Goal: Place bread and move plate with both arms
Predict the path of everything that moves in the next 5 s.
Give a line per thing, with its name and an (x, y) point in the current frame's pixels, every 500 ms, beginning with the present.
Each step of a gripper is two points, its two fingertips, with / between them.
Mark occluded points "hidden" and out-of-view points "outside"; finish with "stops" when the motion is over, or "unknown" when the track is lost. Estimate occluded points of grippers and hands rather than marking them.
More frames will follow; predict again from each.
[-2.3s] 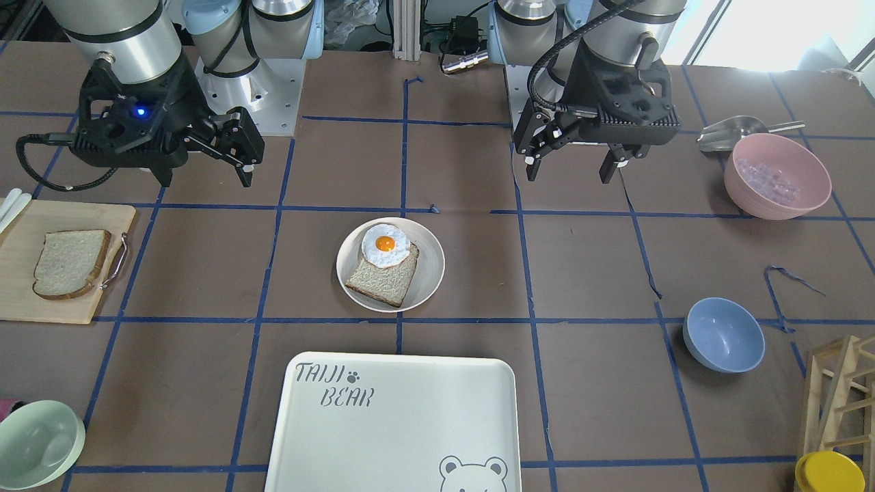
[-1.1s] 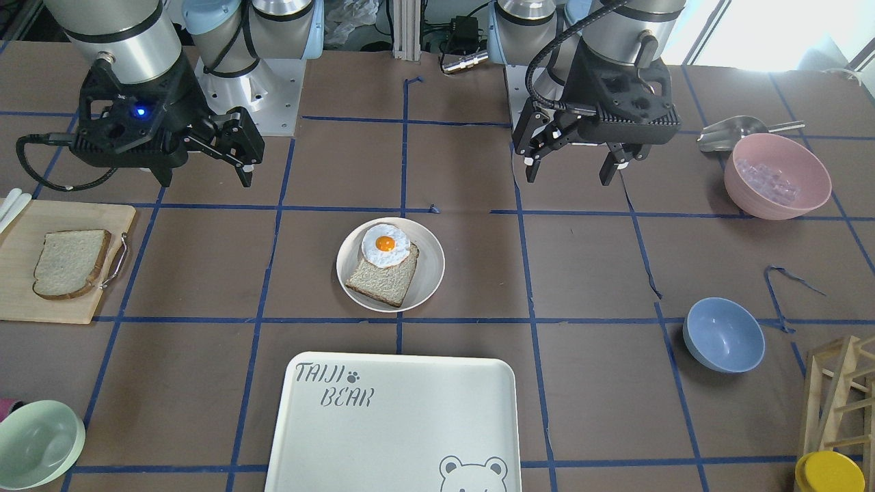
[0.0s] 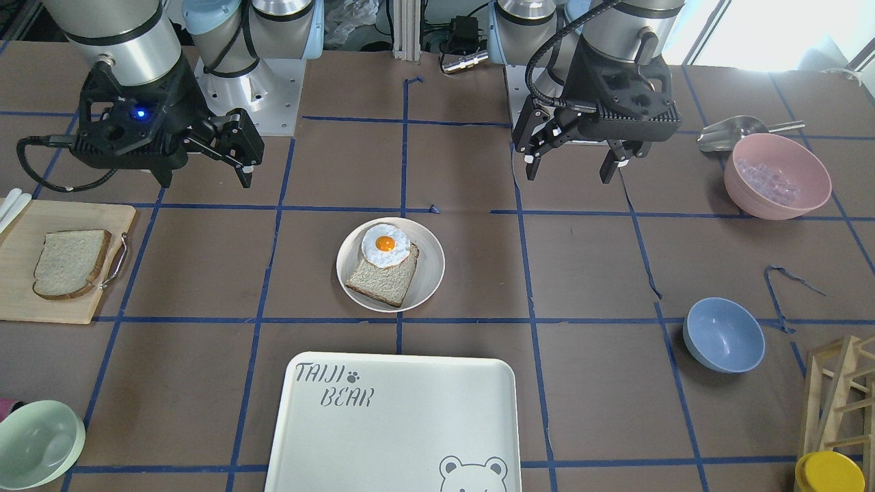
robot's right gripper: (246, 183)/(173, 182) (245, 183)/(173, 183) (243, 184)/(171, 183) (230, 188)/(160, 187) (180, 202)/(117, 197) (128, 218)/(72, 210) (87, 240)/(36, 234) (57, 266)/(12, 266) (61, 271)/(21, 276) stops

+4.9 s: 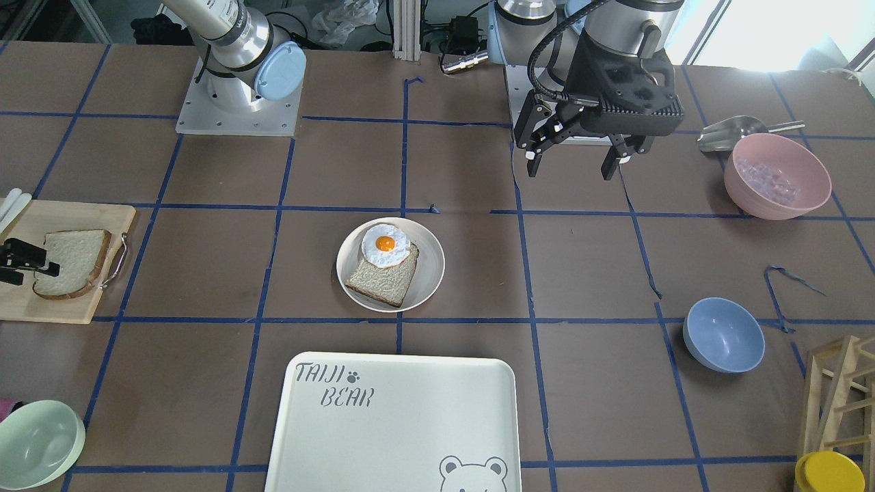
plain bread slice: (71, 262) (74, 262) (78, 261) (81, 261) (81, 262) (72, 260) (62, 259) (63, 257) (120, 260) (216, 258) (327, 255)
robot's right gripper: (58, 270)/(23, 279) (64, 271)/(34, 279) (66, 271)/(41, 278) (57, 267)/(49, 269) (50, 268)/(48, 269) (47, 270)/(45, 270) (29, 263)/(27, 264) (17, 254)/(15, 255) (63, 256)/(62, 257) (220, 255)/(218, 256) (348, 250)/(347, 251)

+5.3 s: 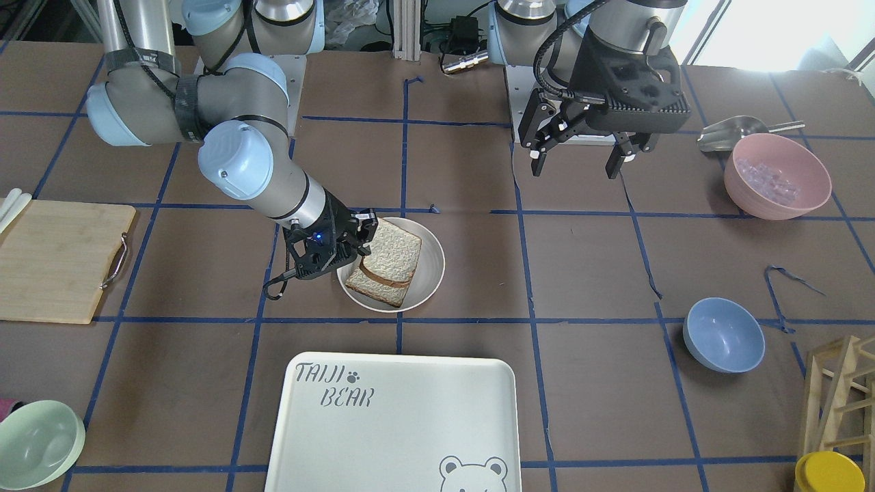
robot's left gripper: (608, 175)/(540, 173) (607, 175)/(540, 173) (607, 176)/(539, 173) (605, 177)/(538, 174) (599, 183)/(533, 180) (573, 193)/(510, 196) (498, 217)/(445, 230) (471, 242)/(422, 255) (469, 254)/(425, 256) (466, 256)/(429, 255) (453, 259)/(440, 258)
robot's right gripper: (366, 249)/(364, 250) (364, 258)/(361, 259) (349, 248)/(305, 265) (282, 202)/(210, 218) (256, 168)/(176, 176) (258, 172)/(178, 180) (270, 173)/(193, 183) stops

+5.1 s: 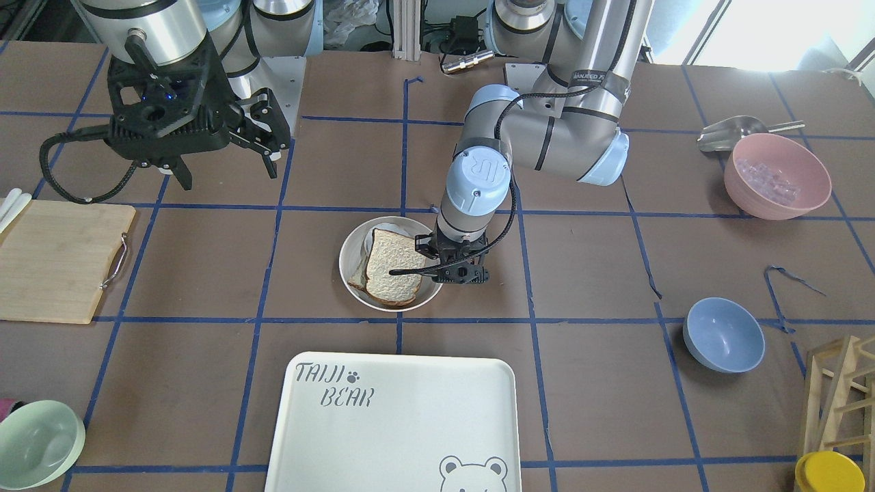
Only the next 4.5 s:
plain bread slice: (394, 267) (395, 288) (396, 310) (398, 340) (402, 379) (406, 419) (407, 436) stops
round white plate: (392, 264) (395, 285) (398, 306) (400, 335) (401, 374) (403, 412) (403, 429) stops
bread slice with egg topping: (386, 272) (388, 294) (390, 316) (392, 345) (394, 384) (396, 423) (396, 440) stops
fried egg: (387, 245) (389, 265) (390, 285) (391, 312) (390, 349) (390, 386) (390, 402) stops
robot's left gripper: (449, 259)/(443, 259) (446, 264)/(444, 264) (456, 281)/(454, 281) (467, 314)/(465, 314) (469, 378)/(467, 378) (465, 403)/(462, 404) (494, 387)/(459, 392) (541, 257)/(480, 262) (584, 162)/(520, 162) (595, 149)/(530, 147)

